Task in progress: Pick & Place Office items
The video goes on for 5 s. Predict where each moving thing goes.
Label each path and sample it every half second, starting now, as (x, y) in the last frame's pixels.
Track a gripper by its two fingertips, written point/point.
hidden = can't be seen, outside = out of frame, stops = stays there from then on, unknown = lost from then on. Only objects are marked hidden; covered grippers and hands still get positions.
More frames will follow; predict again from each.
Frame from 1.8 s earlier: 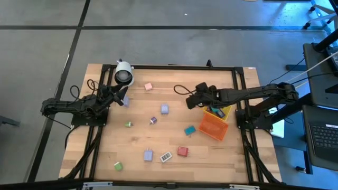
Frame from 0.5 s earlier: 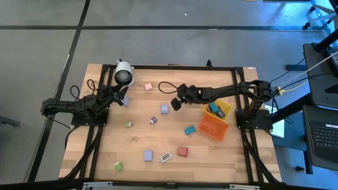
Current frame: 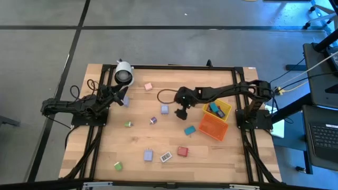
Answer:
teal charger: (190, 130) (190, 130) (190, 130) (190, 130) (190, 130) hidden hidden (173, 106) (178, 93) (193, 90) hidden
robot's right gripper: (175, 112)/(178, 103) (180, 124)/(178, 113) (189, 133)/(184, 122) (190, 136)/(185, 126) (190, 137)/(185, 126) (189, 134)/(186, 126) (188, 131)/(187, 126) (172, 113)/(171, 107) (173, 95)/(174, 88) (190, 92)/(192, 86) (205, 99)/(208, 95)

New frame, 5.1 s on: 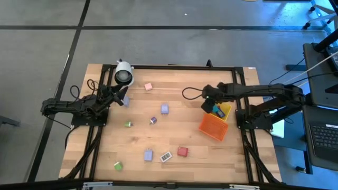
robot's left gripper: (124, 84)/(128, 87) (124, 84)/(128, 87) (124, 84)/(128, 87) (124, 84)/(128, 87) (120, 81)/(123, 82) (128, 87)/(130, 90) (133, 96)/(132, 101) (140, 116)/(140, 123) (133, 124)/(131, 133) (128, 121)/(127, 129) (129, 121)/(128, 130)
robot's right gripper: (207, 100)/(211, 96) (213, 102)/(217, 99) (207, 100)/(213, 96) (199, 93)/(206, 88) (195, 86)/(202, 82) (191, 82)/(198, 79) (187, 78)/(193, 76) (185, 76)/(191, 73) stops

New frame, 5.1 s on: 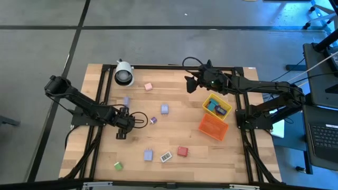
small green and white charger: hidden hidden (149, 92) (152, 90) (155, 88) (158, 86) (160, 84) (162, 82) (163, 81) (162, 80) (165, 80)
robot's left gripper: (130, 122)/(129, 130) (138, 123)/(138, 127) (151, 91)/(152, 96) (157, 88)/(158, 94) (161, 87)/(163, 93) (160, 82)/(162, 87) (161, 80)/(164, 86) (164, 78)/(167, 83) (164, 77)/(166, 82) (162, 75)/(165, 82) (148, 72)/(154, 78)
robot's right gripper: (185, 77)/(192, 73) (185, 77)/(192, 73) (183, 78)/(188, 74) (167, 81)/(169, 77) (162, 84)/(164, 82) (163, 85)/(164, 83) (162, 82)/(163, 81) (163, 81)/(163, 80) (163, 81)/(163, 81) (163, 79)/(163, 79) (164, 79)/(165, 79)

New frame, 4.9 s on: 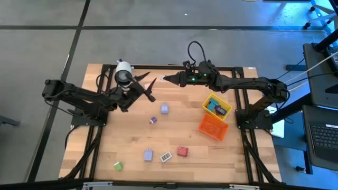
small green and white charger: (163, 79) (173, 87) hidden hidden hidden hidden hidden hidden hidden hidden hidden
purple and white charger: (153, 121) (153, 121) (153, 121) (153, 121) (153, 121) (153, 121) (153, 121) (153, 121) (154, 121) (159, 118) (168, 113)
robot's left gripper: (151, 72)/(156, 78) (148, 78)/(153, 83) (154, 82)/(158, 86) (155, 83)/(159, 85) (160, 91)/(163, 94) (162, 101)/(164, 104) (155, 127)/(157, 132) (153, 116)/(156, 123) (151, 118)/(155, 124) (156, 121)/(159, 124) (169, 110)/(171, 114)
robot's right gripper: (164, 77)/(165, 77) (169, 92)/(170, 91) (195, 97)/(198, 96) (212, 117)/(215, 114) (211, 124)/(215, 121) (211, 123)/(215, 120) (206, 125)/(211, 120) (201, 124)/(206, 119) (199, 123)/(204, 118) (198, 122)/(203, 118) (189, 116)/(193, 113)

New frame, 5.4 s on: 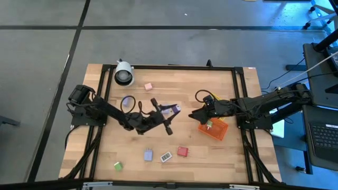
purple and white charger: (176, 109) (175, 110) (177, 109) (178, 109) (178, 109) (179, 109) (179, 110) (198, 122) hidden hidden hidden
robot's left gripper: (177, 105)/(180, 110) (176, 105)/(179, 109) (179, 106)/(181, 111) (180, 105)/(182, 110) (179, 105)/(181, 110) (179, 105)/(182, 110) (178, 106)/(183, 112) (177, 113)/(180, 119) (177, 111)/(180, 117) stops
robot's right gripper: (189, 115)/(192, 112) (187, 110)/(189, 107) (185, 105)/(189, 104) (178, 107)/(181, 105) (177, 107)/(179, 107) (177, 108)/(179, 107) (178, 109)/(180, 108) (195, 120)/(197, 118) (210, 134)/(212, 132) (212, 125)/(215, 122) (211, 126)/(216, 123)

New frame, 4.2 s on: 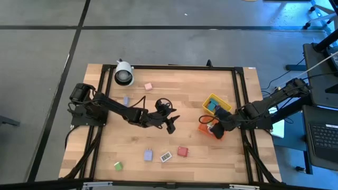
robot's left gripper: (177, 110)/(180, 116) (177, 110)/(180, 116) (176, 114)/(179, 119) (167, 134)/(169, 139) (143, 158)/(145, 162) (122, 167)/(126, 173) (116, 166)/(123, 174) (118, 165)/(125, 172) (120, 163)/(127, 170) (108, 155)/(116, 161) (110, 160)/(119, 165)
robot's right gripper: (211, 130)/(213, 128) (212, 125)/(216, 123) (211, 127)/(217, 122) (210, 127)/(217, 122) (210, 127)/(217, 122) (206, 125)/(213, 120) (203, 123)/(210, 118) (203, 122)/(209, 117) (200, 120)/(206, 115) stops

